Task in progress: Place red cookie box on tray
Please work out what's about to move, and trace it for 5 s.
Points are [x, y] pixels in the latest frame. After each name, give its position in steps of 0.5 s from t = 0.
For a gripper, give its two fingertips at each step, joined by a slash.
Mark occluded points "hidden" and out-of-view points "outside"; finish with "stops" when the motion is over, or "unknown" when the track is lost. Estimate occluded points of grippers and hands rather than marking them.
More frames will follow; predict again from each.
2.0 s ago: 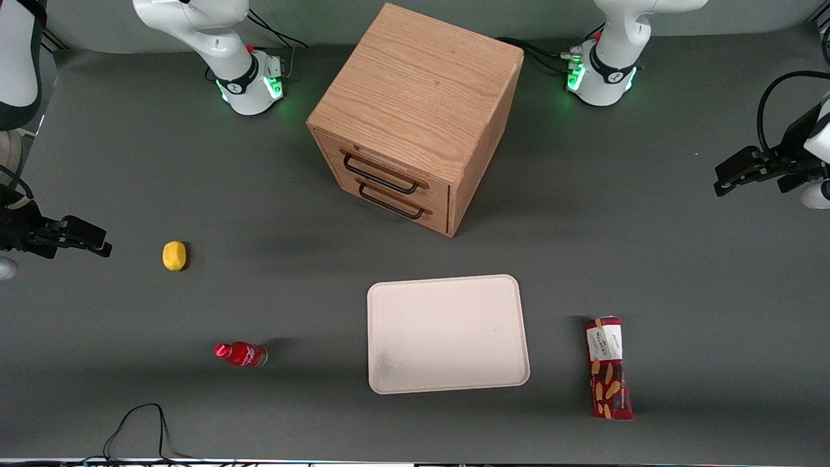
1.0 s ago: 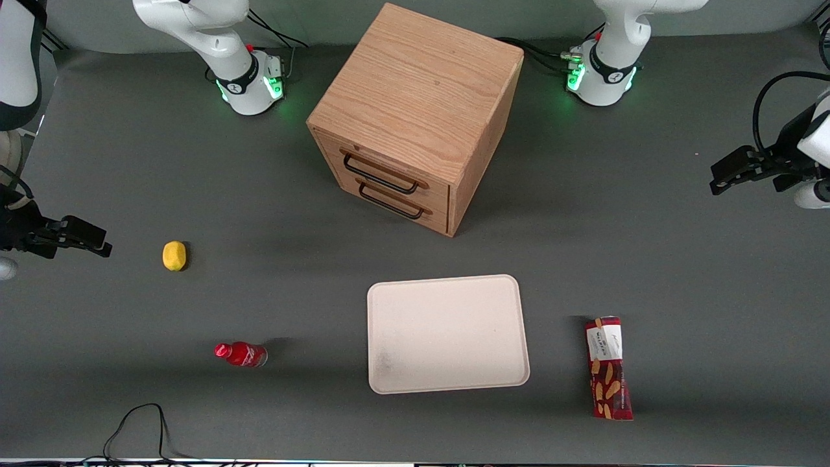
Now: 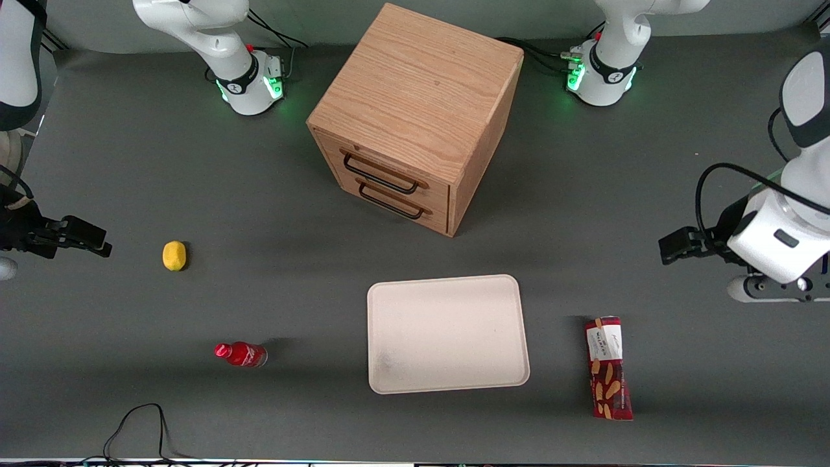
red cookie box: [608, 368] [608, 368] [608, 368] [608, 368] [608, 368] [608, 368] [611, 366] [628, 356] [663, 320] [696, 278] [662, 280]
gripper: [664, 260]/[721, 258] [654, 289]/[710, 286] [632, 322]/[682, 319] [608, 351]/[652, 347] [593, 357]/[632, 354] [592, 360]/[627, 357] [605, 360]/[611, 359] [617, 351]/[619, 351] [657, 312]/[659, 312] [695, 264]/[697, 264] [652, 270]/[654, 270]

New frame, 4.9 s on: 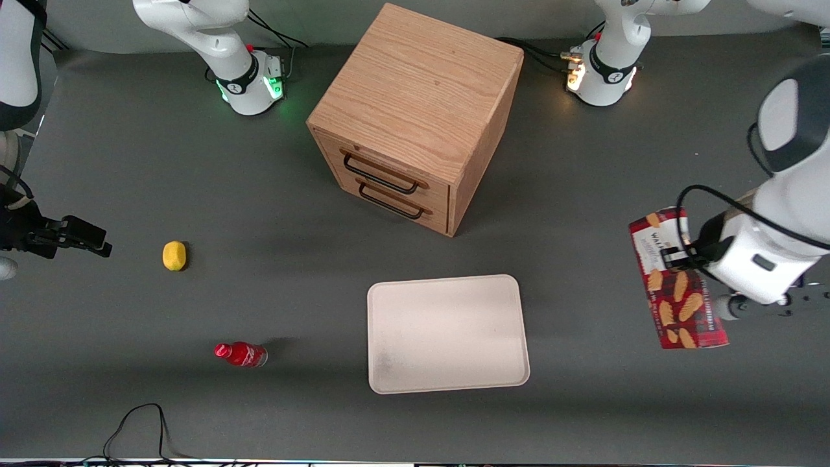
red cookie box: [678, 279] [592, 283] [564, 292] [536, 302] [528, 319] [521, 324] [517, 326] stops
gripper: [669, 268]/[671, 268] [585, 271]/[587, 271] [541, 261]/[543, 261] [529, 290]/[531, 290] [521, 311]/[523, 310] [517, 316]/[519, 316] [511, 320]/[513, 319] [507, 322]/[515, 321] [494, 325]/[531, 320] [513, 293]/[559, 286] [539, 249]/[592, 240]

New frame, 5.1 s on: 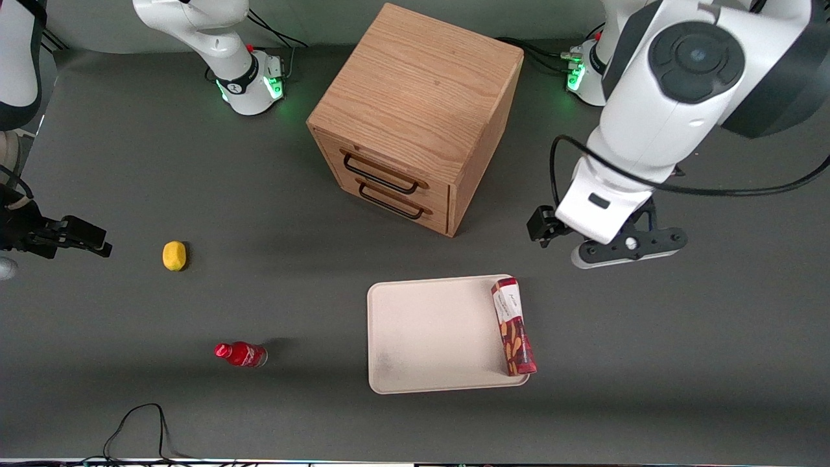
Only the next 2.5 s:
gripper: [544, 243]/[598, 234] [630, 240]/[686, 230] [705, 220]/[764, 214] [735, 212]/[795, 206] [716, 208]/[775, 203] [716, 201]/[774, 195]

